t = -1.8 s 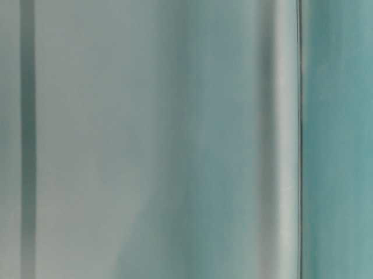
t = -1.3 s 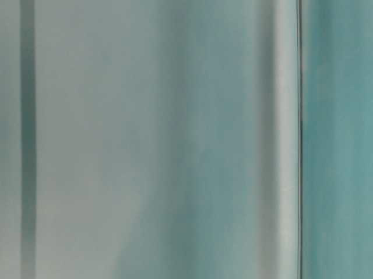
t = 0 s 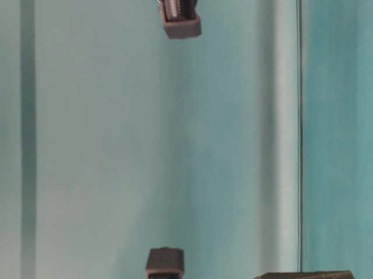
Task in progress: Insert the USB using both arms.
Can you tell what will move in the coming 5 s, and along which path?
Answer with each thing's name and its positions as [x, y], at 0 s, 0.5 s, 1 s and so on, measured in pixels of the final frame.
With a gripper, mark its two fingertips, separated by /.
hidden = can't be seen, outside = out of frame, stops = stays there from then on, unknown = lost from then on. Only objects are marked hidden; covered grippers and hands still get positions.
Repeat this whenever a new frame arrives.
left gripper: [352, 275]/[349, 278] [354, 271]/[351, 277] [354, 272]/[351, 277] [356, 273]/[352, 278] outside outside outside [372, 270]/[370, 277] [372, 271]/[371, 278] outside outside

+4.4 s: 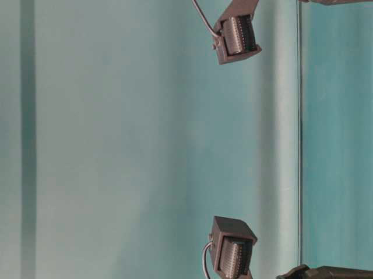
black USB male plug with cable: hidden hidden hidden [328, 6] [248, 11] [218, 5] [202, 10] [199, 12] [204, 25] [210, 41] [215, 56]
black USB female socket with cable: hidden hidden hidden hidden [277, 269] [232, 254] [222, 224] [218, 181] [224, 162] [232, 149] [240, 138]
left gripper: outside outside outside outside [274, 272]/[292, 274] [222, 263]/[252, 260] [210, 229]/[240, 226] [205, 185]/[234, 182] [211, 165]/[240, 162] [220, 153]/[249, 150] [227, 142]/[256, 139]
right gripper: outside outside outside outside [252, 7]/[262, 3] outside [191, 9]/[207, 6] [191, 13]/[208, 8] [195, 27]/[214, 21] [200, 43]/[220, 37] [204, 58]/[225, 51]

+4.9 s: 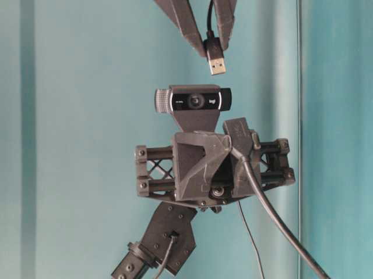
black USB male plug with cable: [214, 54] [217, 64] [220, 73] [223, 81] [228, 83] [230, 86] [232, 87] [235, 87] [243, 88] [241, 89] [246, 89]
black USB female socket with cable: [240, 139] [242, 132] [239, 127] [240, 125] [241, 127] [244, 124] [246, 124] [247, 126] [255, 130] [262, 134] [259, 130]
left gripper: [227, 143]/[256, 140] [230, 136]/[259, 133] [227, 131]/[256, 127] [228, 129]/[256, 126] [229, 131]/[258, 128] [232, 128]/[261, 125] [233, 128]/[262, 124] [235, 129]/[264, 126] [243, 134]/[270, 130] [250, 139]/[278, 134] [247, 136]/[275, 130]
right gripper: [204, 56]/[225, 49] [206, 67]/[227, 59] [209, 75]/[230, 68] [211, 83]/[233, 75] [215, 86]/[237, 78] [218, 89]/[240, 80] [220, 90]/[242, 81] [223, 90]/[246, 81] [231, 90]/[253, 81] [228, 91]/[251, 82] [233, 92]/[256, 82]

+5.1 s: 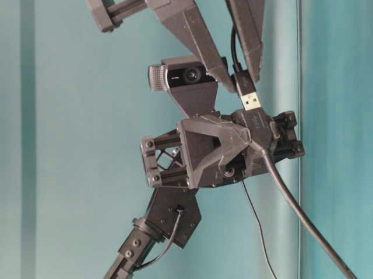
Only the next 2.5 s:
black USB male plug with cable: [247, 89] [248, 91] [260, 97] [261, 100] [249, 93] [235, 86]
black USB female socket with cable: [258, 130] [262, 125] [274, 126] [275, 128] [261, 121] [248, 115]
left gripper: [246, 135]/[274, 130] [249, 131]/[277, 124] [257, 123]/[286, 116] [257, 120]/[286, 113] [245, 113]/[273, 106] [234, 105]/[261, 98]
right gripper: [234, 92]/[256, 82] [236, 96]/[259, 85] [249, 105]/[272, 96] [251, 108]/[275, 101] [227, 100]/[269, 88] [195, 91]/[267, 69]

